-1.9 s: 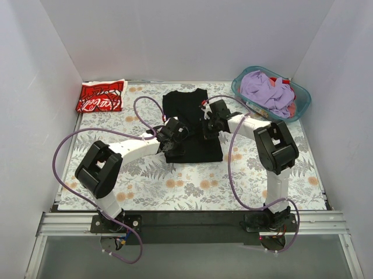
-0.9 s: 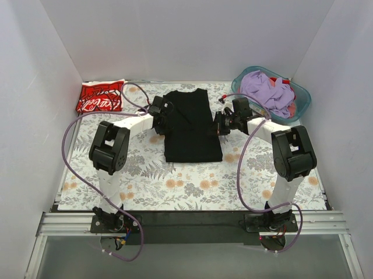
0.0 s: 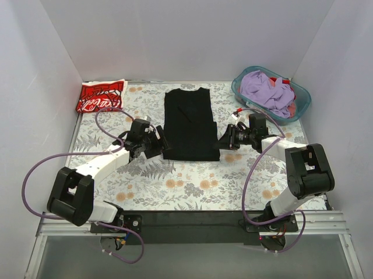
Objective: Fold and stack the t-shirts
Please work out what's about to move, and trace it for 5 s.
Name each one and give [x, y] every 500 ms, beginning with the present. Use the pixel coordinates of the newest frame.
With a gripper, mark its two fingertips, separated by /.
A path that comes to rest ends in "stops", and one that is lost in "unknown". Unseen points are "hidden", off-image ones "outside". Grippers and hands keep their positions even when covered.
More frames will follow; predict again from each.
robot's left gripper: [162, 153]/[174, 146] [170, 154]/[178, 149] [164, 160]/[172, 153] [163, 163]/[171, 156] [162, 155]/[168, 149] [165, 133]/[168, 130] [160, 134]/[167, 127] [147, 137]/[163, 132] [136, 154]/[156, 148] [143, 163]/[161, 157] [152, 163]/[169, 157]
robot's right gripper: [213, 146]/[214, 146] [211, 152]/[212, 152] [215, 154]/[216, 155] [196, 156]/[197, 157] [202, 148]/[203, 149] [210, 125]/[211, 127] [216, 126]/[217, 128] [224, 136]/[231, 135] [236, 148]/[255, 146] [221, 156]/[233, 154] [210, 160]/[219, 158]

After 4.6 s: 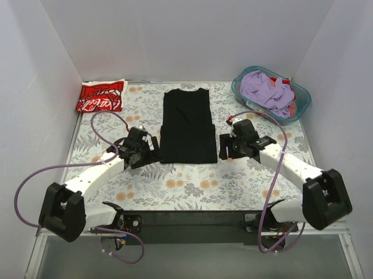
black t-shirt: [188, 127] [188, 127] [188, 127] [188, 127] [188, 127] [188, 127] [188, 127] [186, 140] [183, 169] [185, 160] [185, 156]
robot's left gripper: [144, 164]/[162, 158] [152, 163]/[169, 157] [152, 163]/[170, 158] [151, 164]/[169, 159] [158, 162]/[168, 159] [159, 163]/[166, 161] [160, 162]/[165, 161] [160, 165]/[162, 164] [159, 213]/[161, 213] [158, 181]/[160, 180] [157, 164]/[159, 163]
robot's right gripper: [220, 156]/[231, 154] [210, 160]/[219, 158] [212, 161]/[220, 159] [213, 160]/[213, 160] [213, 160]/[213, 160] [213, 160]/[213, 160] [213, 160]/[213, 160] [213, 163]/[213, 163] [222, 200]/[222, 200] [220, 169]/[220, 169] [216, 149]/[216, 149]

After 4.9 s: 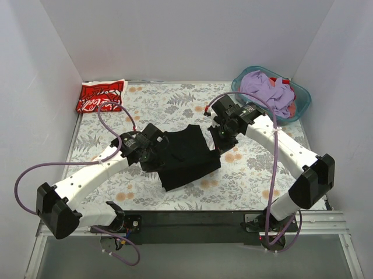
black t-shirt: [185, 157] [185, 153] [184, 149] [183, 143] [185, 151] [190, 178] [189, 183] [189, 179] stops
robot's left gripper: [158, 170]/[161, 169] [156, 155]/[158, 154] [155, 150]/[157, 149] [155, 141]/[157, 141] [157, 142]/[159, 142] [162, 183]/[164, 182] [160, 169]/[161, 169] [159, 168]/[162, 167] [160, 170]/[168, 167] [169, 172]/[173, 171] [164, 167]/[167, 166]
robot's right gripper: [217, 155]/[217, 155] [211, 140]/[211, 140] [206, 131]/[206, 131] [204, 129]/[204, 129] [206, 135]/[206, 135] [220, 179]/[220, 179] [218, 169]/[218, 169] [215, 169]/[215, 169] [208, 155]/[212, 153] [204, 171]/[206, 170] [198, 171]/[201, 169]

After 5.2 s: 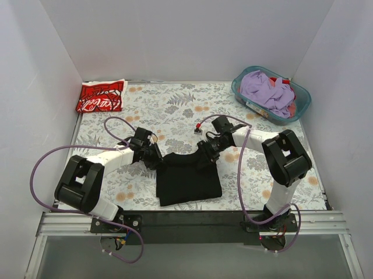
black t-shirt: [188, 178] [187, 176] [186, 176] [186, 174] [187, 167] [188, 167] [187, 163] [186, 157] stops
robot's left gripper: [164, 167]/[167, 165] [161, 166]/[164, 164] [160, 159]/[166, 155] [159, 157]/[161, 155] [159, 140]/[166, 133] [170, 176]/[175, 172] [163, 177]/[165, 176] [157, 156]/[166, 151] [139, 154]/[152, 147] [143, 159]/[155, 152] [163, 163]/[168, 160]
robot's right gripper: [197, 168]/[199, 167] [197, 153]/[198, 153] [197, 139]/[198, 138] [199, 156]/[201, 157] [201, 140]/[203, 140] [203, 173]/[206, 174] [208, 172]/[212, 174] [203, 147]/[207, 147] [177, 165]/[180, 165] [179, 167]/[183, 168] [191, 173]/[194, 175]

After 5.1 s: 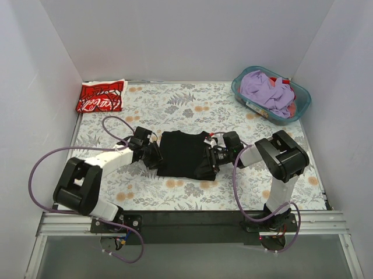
black t-shirt: [186, 155] [184, 145] [182, 146] [182, 146] [182, 146] [182, 146] [182, 146] [182, 147] [181, 147] [174, 142] [158, 123]
robot's left gripper: [163, 166]/[167, 163] [164, 164]/[170, 159] [133, 145]/[145, 135] [123, 159]/[136, 149] [125, 159]/[138, 148] [132, 160]/[144, 148] [145, 166]/[154, 151] [158, 167]/[165, 152] [165, 162]/[166, 159] [155, 150]/[156, 148] [136, 120]/[137, 120]
robot's right gripper: [194, 173]/[196, 175] [201, 152]/[205, 153] [186, 156]/[194, 150] [164, 169]/[171, 161] [166, 174]/[170, 167] [170, 169]/[170, 169] [171, 166]/[171, 166] [170, 167]/[170, 167] [169, 168]/[169, 168] [169, 171]/[176, 165] [189, 170]/[202, 160]

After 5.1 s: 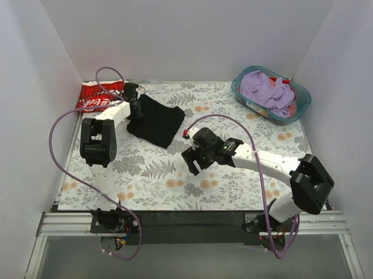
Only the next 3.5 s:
black t-shirt: [156, 120] [135, 98] [121, 91] [111, 88] [108, 91] [105, 93] stops
robot's left gripper: [134, 118]/[136, 118] [118, 93]/[119, 93] [105, 85]/[107, 85] [85, 82]/[87, 82] [82, 93]/[83, 92] [74, 99]/[84, 93] [90, 83]/[106, 73] [110, 104]/[130, 96]
robot's right gripper: [190, 170]/[203, 160] [195, 172]/[208, 163] [195, 174]/[208, 165] [196, 176]/[209, 166] [197, 177]/[209, 167] [198, 176]/[210, 166] [210, 153]/[227, 147] [248, 127]/[271, 128]

